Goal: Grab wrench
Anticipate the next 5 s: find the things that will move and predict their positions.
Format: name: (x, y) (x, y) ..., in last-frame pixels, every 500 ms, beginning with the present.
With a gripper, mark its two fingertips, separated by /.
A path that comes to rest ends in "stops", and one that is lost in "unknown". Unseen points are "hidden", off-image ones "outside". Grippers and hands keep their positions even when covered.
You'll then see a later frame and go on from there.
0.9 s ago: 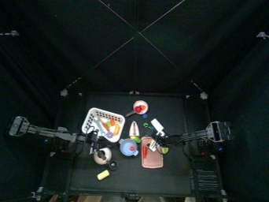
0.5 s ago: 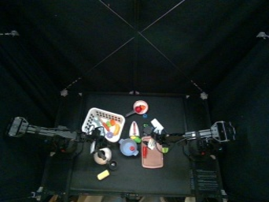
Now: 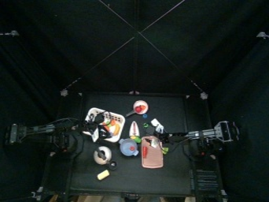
robot's left gripper: (110, 132)/(111, 138) (100, 121)/(105, 125) (99, 126)/(105, 128) (98, 127)/(106, 128) (97, 127)/(106, 128) (100, 128)/(108, 128) (99, 128)/(107, 128) (99, 129)/(107, 128) (99, 129)/(107, 128) (101, 128)/(106, 128) (104, 127)/(109, 128)

